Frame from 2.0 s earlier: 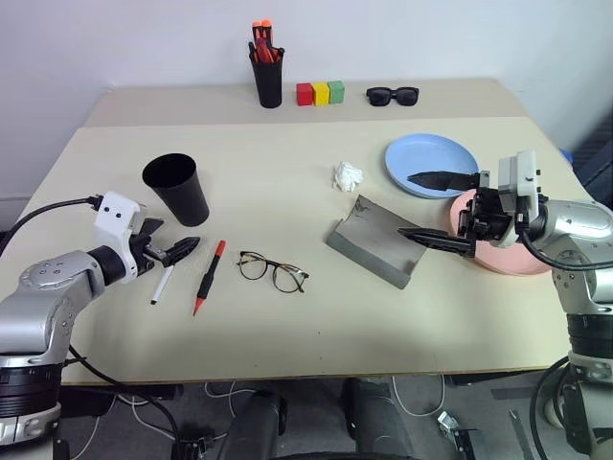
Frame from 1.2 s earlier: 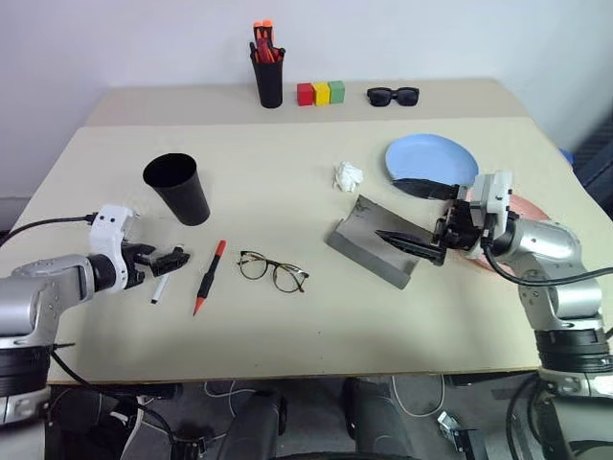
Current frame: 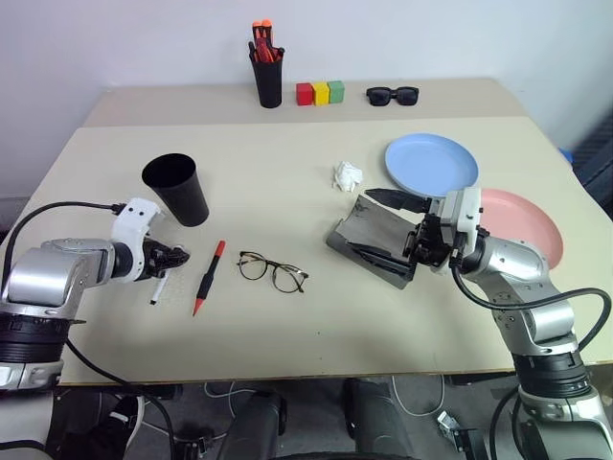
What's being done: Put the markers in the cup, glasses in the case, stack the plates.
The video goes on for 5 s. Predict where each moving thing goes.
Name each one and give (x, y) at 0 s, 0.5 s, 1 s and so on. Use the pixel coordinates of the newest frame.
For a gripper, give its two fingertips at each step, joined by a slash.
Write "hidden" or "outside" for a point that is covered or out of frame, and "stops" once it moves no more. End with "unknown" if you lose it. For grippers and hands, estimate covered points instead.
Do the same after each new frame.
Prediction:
white marker: (166, 275) (174, 265) (191, 172) (174, 160) (157, 147) (147, 138) hidden hidden hidden hidden hidden
red and black marker: (209, 278) (209, 278) (209, 278) (209, 278) (209, 278) (209, 278) (209, 278) (209, 278) (209, 278) (209, 278) (212, 237)
left gripper: (178, 253)/(189, 256) (193, 241)/(196, 244) (199, 143)/(205, 146) (177, 130)/(183, 132) (154, 117)/(161, 119) (143, 109)/(153, 112) (158, 119)/(184, 125) (188, 142)/(222, 152) (192, 200)/(226, 212) (196, 259)/(230, 273) (207, 237)/(233, 248)
right gripper: (364, 192)/(347, 243) (374, 194)/(355, 242) (375, 198)/(359, 246) (375, 192)/(358, 239) (374, 186)/(358, 231) (375, 180)/(358, 225) (376, 181)/(359, 227) (381, 184)/(364, 231) (382, 200)/(367, 247) (382, 215)/(370, 264) (381, 214)/(370, 263)

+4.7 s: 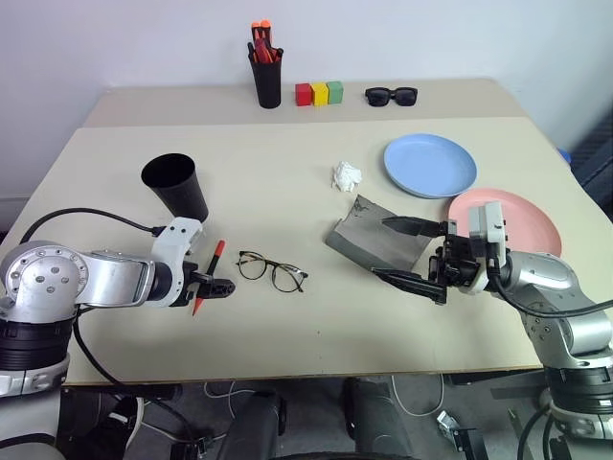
red and black marker: (209, 278) (214, 209) (220, 141) (198, 65) (175, 90) (151, 114) (152, 141) (180, 178) (179, 179) hidden (180, 178)
left gripper: (203, 273)/(235, 287) (210, 213)/(232, 222) (217, 152)/(230, 158) (200, 84)/(207, 87) (177, 107)/(185, 109) (155, 129)/(163, 131) (158, 140)/(178, 147) (193, 146)/(227, 163) (233, 162)/(253, 190) (245, 183)/(259, 213) (272, 192)/(283, 225)
right gripper: (381, 220)/(371, 269) (380, 210)/(369, 259) (380, 201)/(367, 249) (381, 182)/(366, 229) (380, 184)/(365, 232) (380, 186)/(364, 234) (381, 187)/(366, 235) (384, 189)/(370, 237) (391, 194)/(374, 239) (388, 195)/(367, 236) (384, 199)/(364, 237)

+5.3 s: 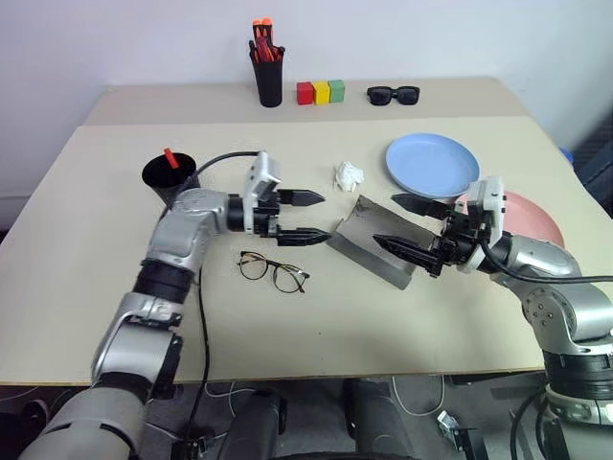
gray glasses case: (379, 241) (379, 241) (379, 242) (343, 225) (304, 214) stops
left gripper: (325, 199)/(332, 236) (361, 228)/(359, 267) (371, 252)/(369, 266) (337, 247)/(338, 252) (305, 230)/(306, 243) (303, 220)/(304, 249) (266, 215)/(272, 254) (191, 254)/(200, 301) (190, 258)/(202, 304) (197, 251)/(210, 297) (198, 259)/(209, 304)
right gripper: (391, 197)/(374, 236) (399, 192)/(377, 230) (402, 191)/(377, 228) (401, 191)/(376, 229) (396, 191)/(373, 231) (390, 183)/(365, 221) (370, 171)/(340, 208) (296, 190)/(270, 232) (281, 241)/(267, 259) (269, 251)/(259, 278) (269, 256)/(270, 265)

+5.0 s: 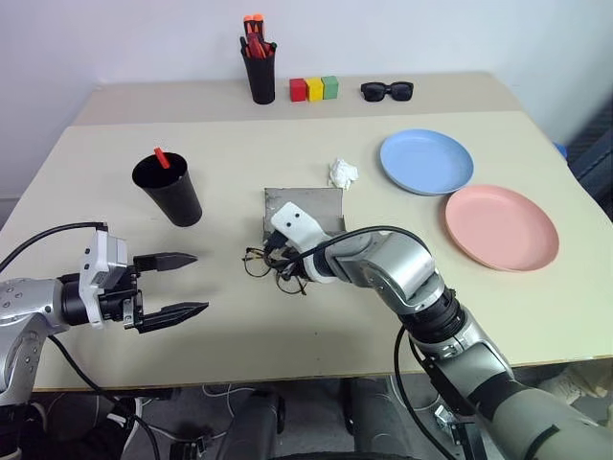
thin-framed eyeglasses: (276, 269) (277, 268) (281, 262) (285, 242) (289, 223) (296, 221) (300, 234) stops
left gripper: (198, 259)/(209, 304) (199, 259)/(210, 305) (200, 252)/(212, 297) (201, 245)/(213, 290) (201, 238)/(215, 283) (201, 235)/(216, 279) (202, 235)/(216, 278) (203, 228)/(217, 269) (242, 192)/(251, 212) (279, 149)/(283, 152) (303, 166)/(306, 169)
right gripper: (269, 256)/(270, 265) (270, 256)/(272, 262) (283, 250)/(283, 255) (286, 232)/(286, 237) (289, 213)/(289, 218) (295, 213)/(295, 218) (297, 225)/(296, 231) (306, 192)/(291, 231) (328, 190)/(309, 225) (346, 189)/(322, 223) (345, 208)/(321, 242)

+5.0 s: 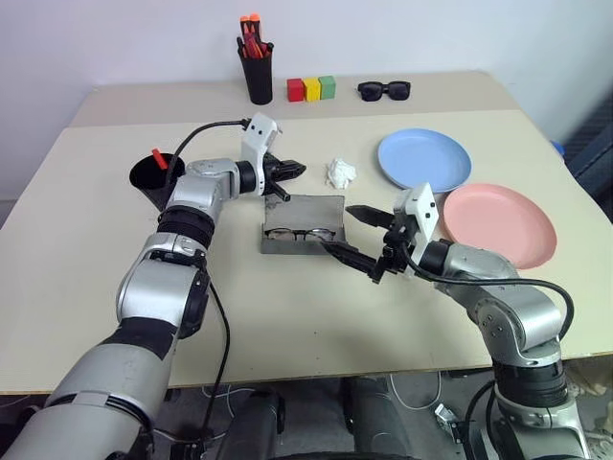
thin-framed eyeglasses: (300, 237) (300, 237) (300, 237) (306, 246) (306, 248) hidden hidden hidden hidden hidden hidden
gray glasses case: (304, 224) (304, 224) (304, 224) (309, 237) (310, 247) (313, 252) stops
pink plate: (498, 225) (502, 227) (502, 227) (500, 226) (499, 226) (501, 227) (504, 226) (507, 225) (497, 213) (453, 181) (416, 155)
left gripper: (303, 166)/(306, 169) (296, 192)/(299, 195) (287, 180)/(290, 183) (295, 202)/(298, 205) (297, 204)/(303, 212) (291, 175)/(304, 196) (292, 174)/(300, 204) (288, 185)/(292, 222) (284, 183)/(289, 223) (279, 176)/(290, 214) (275, 170)/(289, 206)
right gripper: (345, 208)/(321, 242) (341, 206)/(314, 241) (339, 205)/(312, 241) (339, 204)/(312, 239) (362, 191)/(331, 223) (420, 165)/(382, 188) (459, 182)/(427, 198) (466, 207)/(450, 218) (457, 208)/(449, 216) (420, 183)/(410, 192) (401, 150)/(374, 170)

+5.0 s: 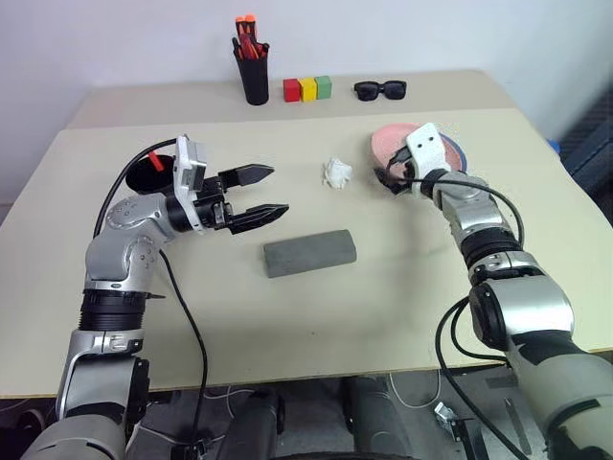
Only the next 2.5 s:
crumpled white tissue: (338, 173) (335, 173) (335, 169) (345, 147) (402, 141) (423, 161)
left gripper: (275, 170)/(289, 206) (267, 173)/(283, 209) (259, 174)/(277, 211) (255, 170)/(275, 205) (250, 198)/(267, 237) (244, 233)/(257, 279)
right gripper: (401, 150)/(374, 170) (361, 154)/(337, 172) (337, 165)/(326, 175) (354, 148)/(349, 154) (382, 159)/(376, 185) (368, 197)/(364, 248)

